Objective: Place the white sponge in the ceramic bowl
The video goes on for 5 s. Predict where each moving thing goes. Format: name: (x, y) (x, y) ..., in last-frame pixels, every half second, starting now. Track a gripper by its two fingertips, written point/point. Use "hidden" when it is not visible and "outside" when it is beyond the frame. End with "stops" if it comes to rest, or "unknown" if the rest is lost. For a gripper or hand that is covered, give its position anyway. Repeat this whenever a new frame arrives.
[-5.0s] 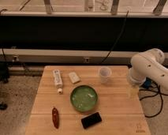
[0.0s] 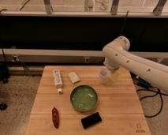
robot's right gripper: (113, 81)/(104, 66) (109, 79)/(100, 64) (107, 78)/(97, 63) (103, 76)/(93, 62) (99, 75)/(89, 61) (95, 74)/(85, 60) (92, 74)/(82, 61) (90, 75)/(80, 62) (88, 76)/(77, 63) (86, 77)/(75, 65) (84, 78)/(74, 66)

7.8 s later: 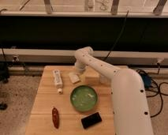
robot's right gripper: (82, 83)/(72, 73) (84, 83)/(75, 73) (84, 81)/(75, 72) (83, 80)/(74, 71) (82, 80)/(72, 71) (83, 80)/(73, 71) (82, 79)/(72, 70) (80, 77)/(69, 69) (77, 78)/(65, 70) (73, 80)/(61, 73) (72, 82)/(59, 75)

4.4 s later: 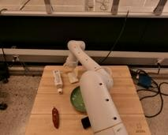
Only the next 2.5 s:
robot's right gripper: (74, 79)/(62, 72) (72, 81)/(60, 75) (73, 84)/(60, 79) (71, 85)/(62, 81) (67, 83)/(65, 82) (67, 82)/(65, 81)

